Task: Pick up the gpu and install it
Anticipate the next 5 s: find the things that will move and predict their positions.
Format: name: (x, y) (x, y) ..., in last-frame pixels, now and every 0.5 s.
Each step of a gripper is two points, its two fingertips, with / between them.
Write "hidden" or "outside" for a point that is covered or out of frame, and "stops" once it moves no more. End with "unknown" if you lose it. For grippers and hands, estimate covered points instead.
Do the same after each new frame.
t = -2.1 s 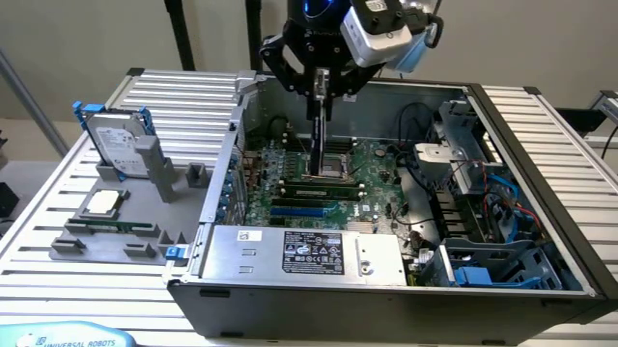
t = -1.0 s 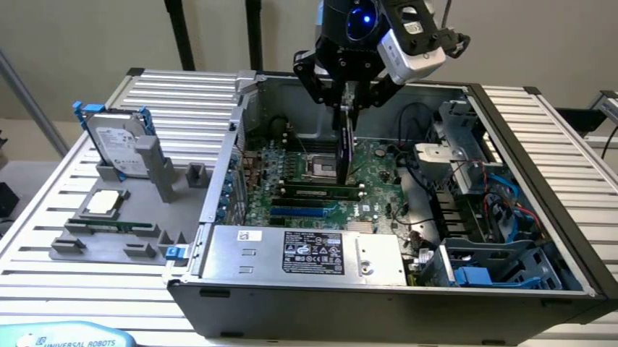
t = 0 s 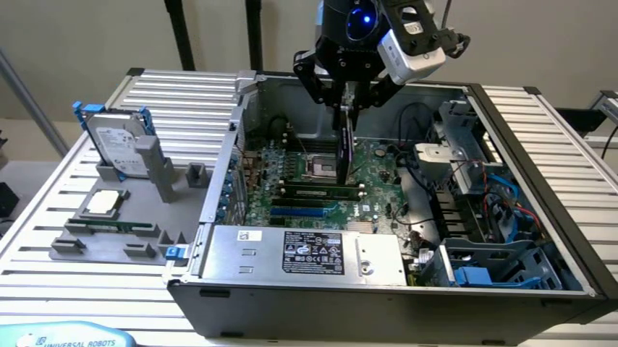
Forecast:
gripper: (350, 126)/(337, 126) (350, 126)/(337, 126) (350, 126)/(337, 126) (349, 127)/(336, 127) (348, 127)/(335, 128) (346, 128)/(334, 130) (345, 129)/(333, 131) (344, 130)/(333, 133) (342, 131)/(332, 135) stops

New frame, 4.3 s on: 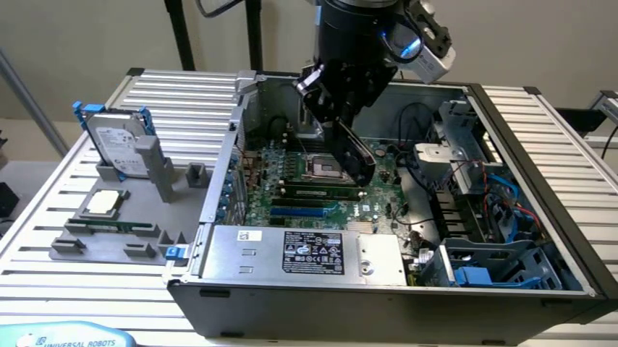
black graphics card: (338, 146) (337, 146) (336, 147) (335, 147) (334, 147) (333, 148) (332, 150) (330, 152) (329, 153) (328, 155) (326, 158)
gripper: (342, 132)/(332, 136) (341, 134)/(331, 139) (340, 136)/(331, 141) (339, 138)/(331, 143) (338, 139)/(331, 146) (336, 141)/(330, 148) (335, 143)/(330, 150) (334, 145)/(330, 153) (332, 148)/(329, 156) (331, 150)/(329, 158) (330, 152)/(329, 161)

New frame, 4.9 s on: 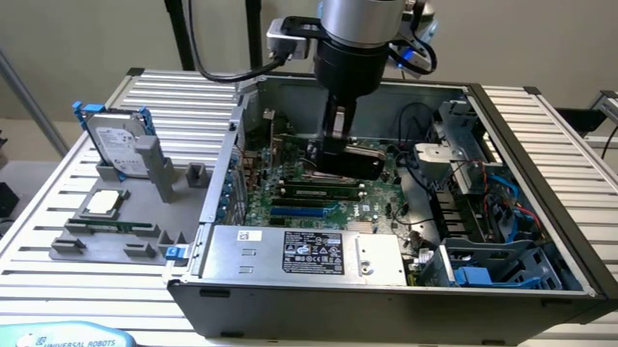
black graphics card: (327, 157) (322, 162) (316, 167) (310, 172) (304, 177) (301, 181) (299, 185) (296, 189) stops
gripper: (330, 152)/(329, 160) (328, 155)/(329, 164) (323, 160)/(323, 168) (314, 165)/(314, 174) (305, 172)/(305, 181) (302, 177)/(302, 186) (300, 181)/(300, 190) (299, 185)/(299, 194) (299, 189)/(299, 197) stops

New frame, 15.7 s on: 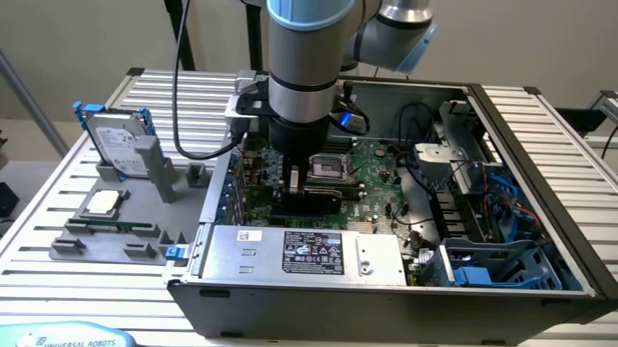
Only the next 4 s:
gripper: (293, 194)/(292, 203) (293, 195)/(292, 203) (292, 194)/(292, 203) (293, 190)/(292, 205) (293, 183)/(292, 199) (294, 176)/(293, 191) (297, 181)/(297, 185) (303, 183)/(303, 184) (303, 187)/(303, 187)

